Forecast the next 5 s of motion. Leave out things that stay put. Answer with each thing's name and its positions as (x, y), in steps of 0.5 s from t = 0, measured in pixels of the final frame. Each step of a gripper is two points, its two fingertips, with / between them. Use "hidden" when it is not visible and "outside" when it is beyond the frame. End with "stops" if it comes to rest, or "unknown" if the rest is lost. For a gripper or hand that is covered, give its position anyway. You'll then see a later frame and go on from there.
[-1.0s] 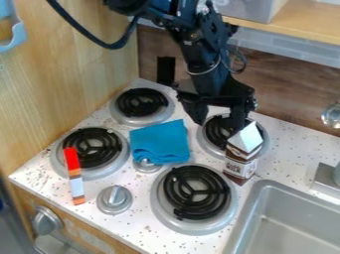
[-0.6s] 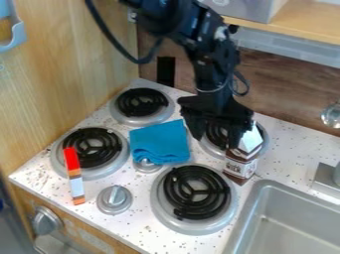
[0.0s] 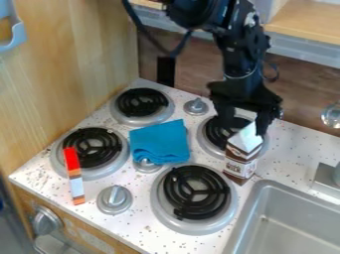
chocolate milk carton: (243, 154) (243, 154) (243, 154) (244, 154) (245, 154) (252, 147) (235, 155) (206, 174) (173, 178) (145, 180) (139, 186)
black robot gripper: (226, 128)/(260, 137) (228, 127)/(260, 139) (225, 141)/(257, 154) (227, 141)/(257, 154) (229, 142)/(257, 155) (229, 138)/(263, 147) (214, 144)/(247, 155) (185, 163)/(222, 175) (153, 170)/(189, 180) (125, 174)/(160, 183) (118, 182)/(154, 191)

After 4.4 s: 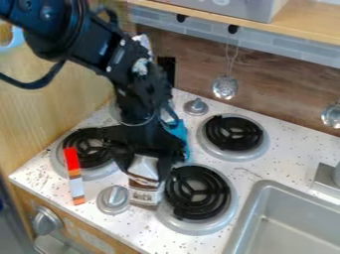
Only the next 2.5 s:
chocolate milk carton: (146, 178) (140, 185) (134, 191) (129, 198) (134, 202) (137, 202)
black robot gripper: (126, 173)/(161, 182) (119, 180)/(155, 190) (113, 188)/(149, 198) (106, 195)/(143, 205) (112, 196)/(148, 205) (117, 191)/(154, 200)

